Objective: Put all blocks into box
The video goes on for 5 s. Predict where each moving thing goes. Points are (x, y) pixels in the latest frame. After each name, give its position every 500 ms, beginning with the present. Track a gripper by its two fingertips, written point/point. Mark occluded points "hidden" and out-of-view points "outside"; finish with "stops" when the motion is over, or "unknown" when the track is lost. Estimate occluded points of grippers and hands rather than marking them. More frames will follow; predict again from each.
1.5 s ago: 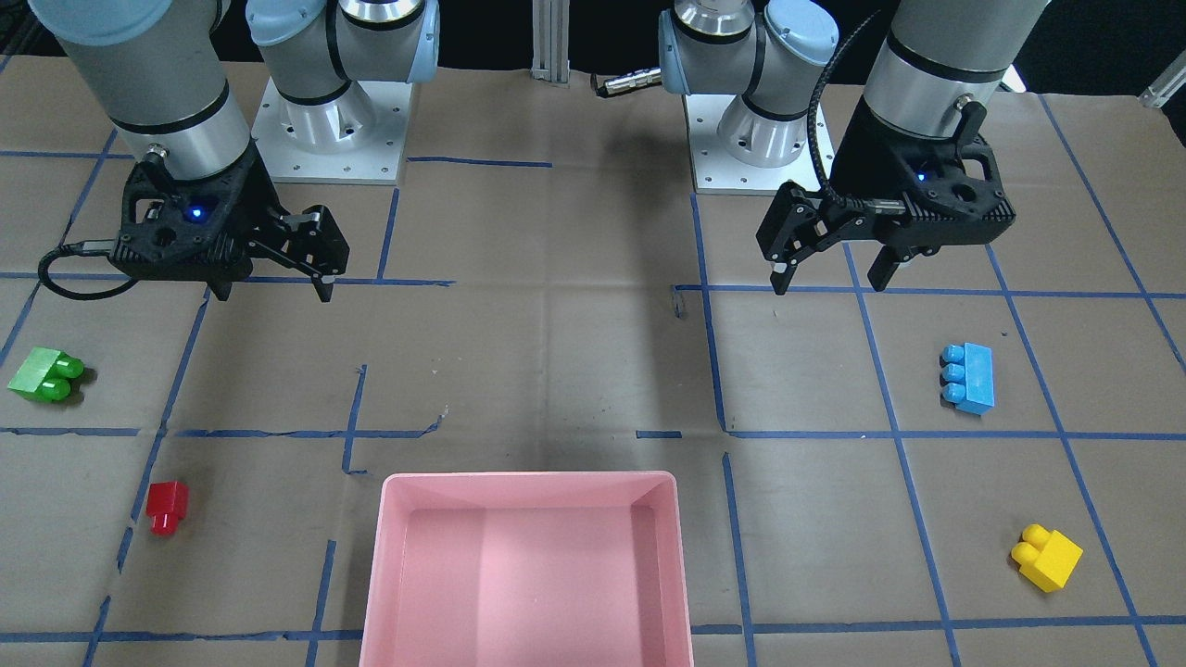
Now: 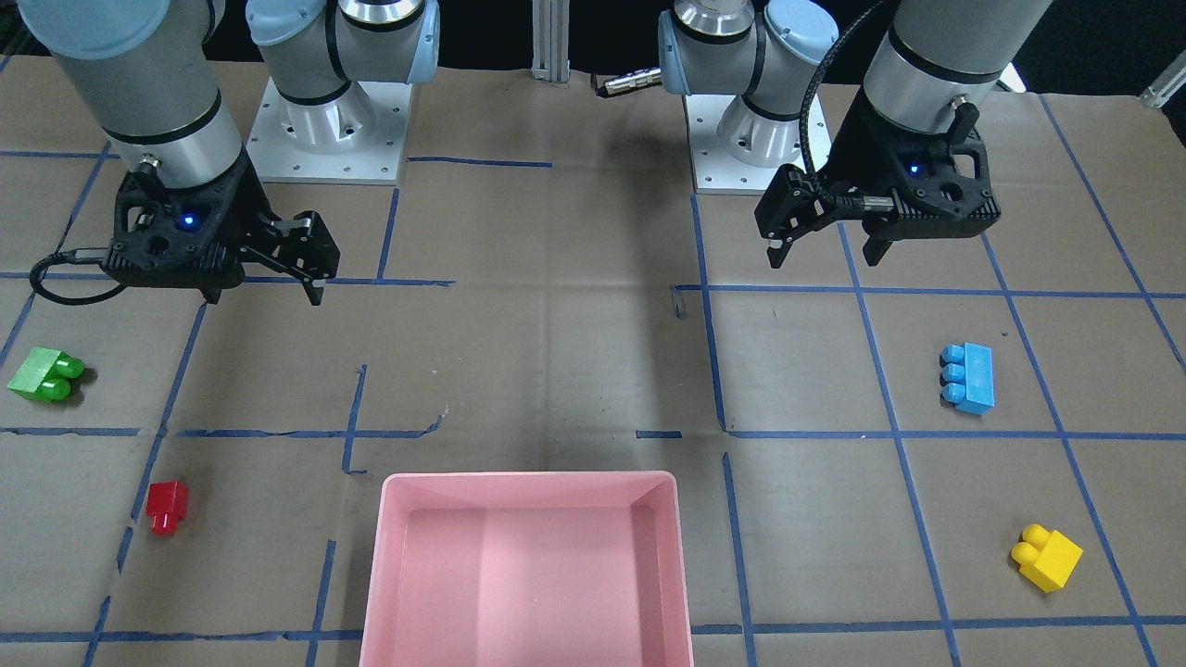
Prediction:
blue block: (967, 376) (967, 376) (967, 376) (967, 376) (967, 376) (967, 376) (967, 376) (968, 378) (973, 379) (986, 377) (1035, 387)
robot's left gripper: (863, 264)/(776, 265) (977, 279)/(893, 273) (1094, 279)/(1020, 258) (1100, 296)/(1029, 273) (1065, 358)/(999, 344) (1029, 396)/(969, 382) (1007, 399)/(948, 383) (989, 396)/(933, 376) (980, 394)/(938, 378) (997, 390)/(957, 376) (1073, 384)/(1027, 370)
robot's right gripper: (313, 300)/(220, 298) (152, 289)/(47, 288) (8, 280)/outside (7, 318)/outside (51, 352)/outside (70, 360)/(2, 357) (73, 368)/(6, 364) (76, 381)/(10, 378) (75, 381)/(25, 379) (62, 378)/(17, 376) outside

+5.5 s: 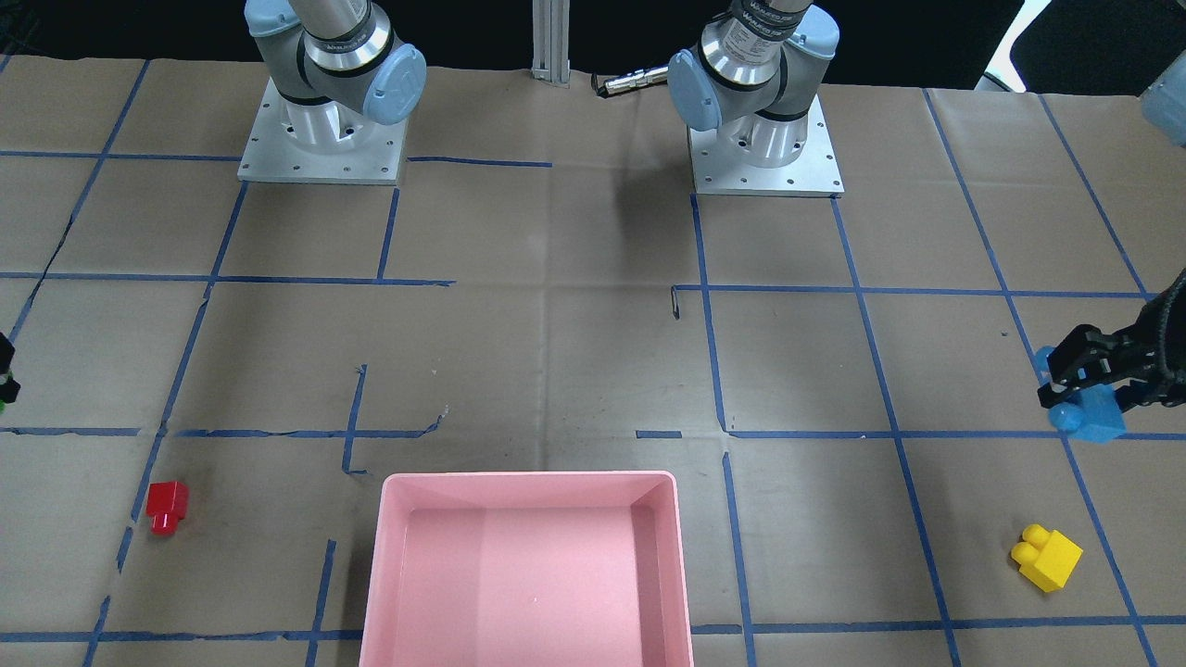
green block: hidden hidden (143, 452) (258, 467) (370, 511) (462, 551) (483, 581) (500, 606) stops
blue block: (1082, 396) (915, 487) (747, 562) (618, 597) (607, 612) (599, 624) stops
robot's left gripper: (1093, 413)/(1041, 402) (993, 499)/(936, 499) (755, 585)/(693, 595) (637, 600)/(580, 611) (650, 594)/(570, 609) (840, 583)/(749, 603) (1075, 563)/(990, 579) outside/(1110, 529) outside/(1123, 484) (1161, 572)/(1093, 510) (1097, 586)/(1035, 529)
robot's right gripper: (12, 398)/outside (113, 432)/(51, 449) (189, 446)/(131, 463) (316, 462)/(260, 474) (459, 506)/(409, 514) (503, 544)/(452, 554) (510, 547)/(436, 561) (419, 552)/(339, 566) (268, 536)/(175, 551) (205, 531)/(117, 541) (204, 518)/(128, 524)

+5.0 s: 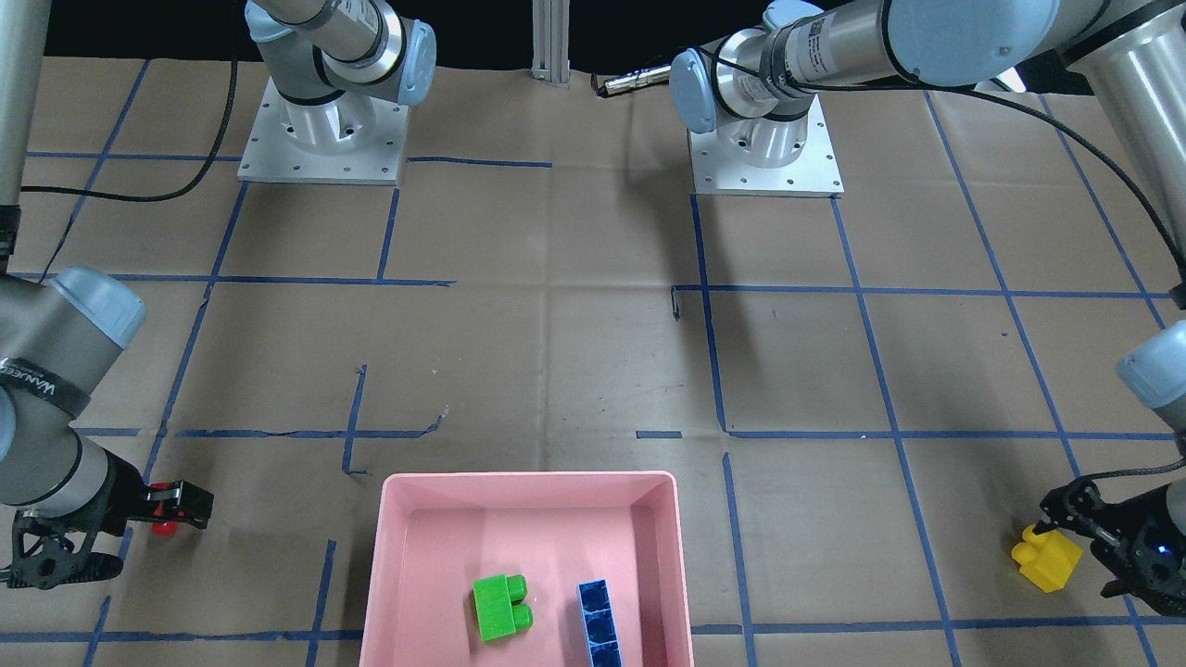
blue block: (599, 624) (599, 624) (599, 624) (599, 624) (599, 624) (599, 624) (599, 624) (615, 627) (635, 629) stops
red block: (167, 506) (159, 511) (152, 517) (157, 526) (224, 550) (378, 589) (532, 628) (551, 643) (546, 654) stops
yellow block: (1045, 556) (1049, 556) (1052, 557) (1080, 559) (1139, 563) (1075, 562) (1011, 562) (875, 578) (725, 598) (657, 598) (609, 594)
robot's left gripper: (1102, 587)/(1039, 530) (1066, 575)/(1008, 521) (1051, 568)/(1010, 530) (1084, 577)/(1041, 542) (1184, 570)/(1127, 537) (1182, 546)/(1120, 524) (1041, 551)/(983, 547) (865, 559)/(808, 569) (725, 577)/(670, 593) (645, 592)/(594, 610) (639, 598)/(577, 622)
robot's right gripper: (202, 519)/(126, 526) (208, 506)/(134, 512) (193, 501)/(158, 503) (159, 517)/(128, 520) (251, 537)/(219, 542) (463, 566)/(435, 569) (529, 601)/(498, 604) (535, 587)/(461, 594) (412, 508)/(336, 524) (295, 401)/(202, 423) (338, 268)/(253, 288)

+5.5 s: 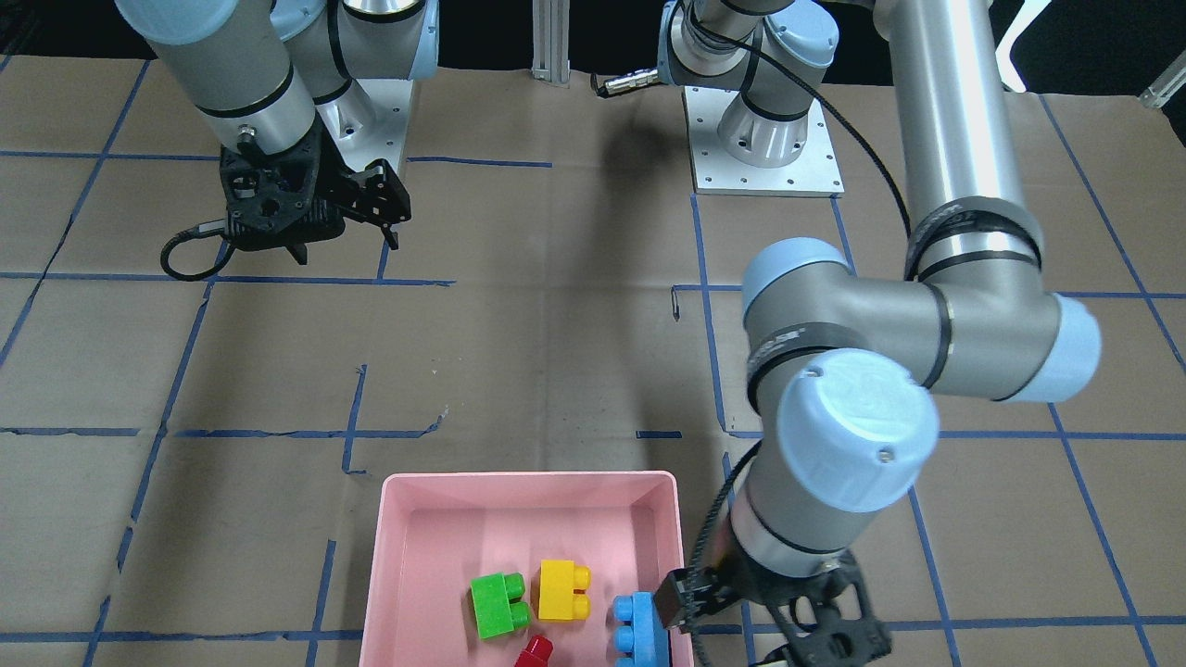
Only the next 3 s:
robot's left gripper: (759, 594)/(674, 620) (859, 484)/(771, 493) (860, 361)/(769, 353) (861, 308)/(770, 299) (861, 299)/(769, 291) stops
robot's right gripper: (393, 248)/(310, 261) (404, 233)/(318, 244) (395, 222)/(305, 232) (396, 220)/(307, 230) (394, 213)/(305, 222) (392, 198)/(303, 206) (393, 183)/(303, 191)

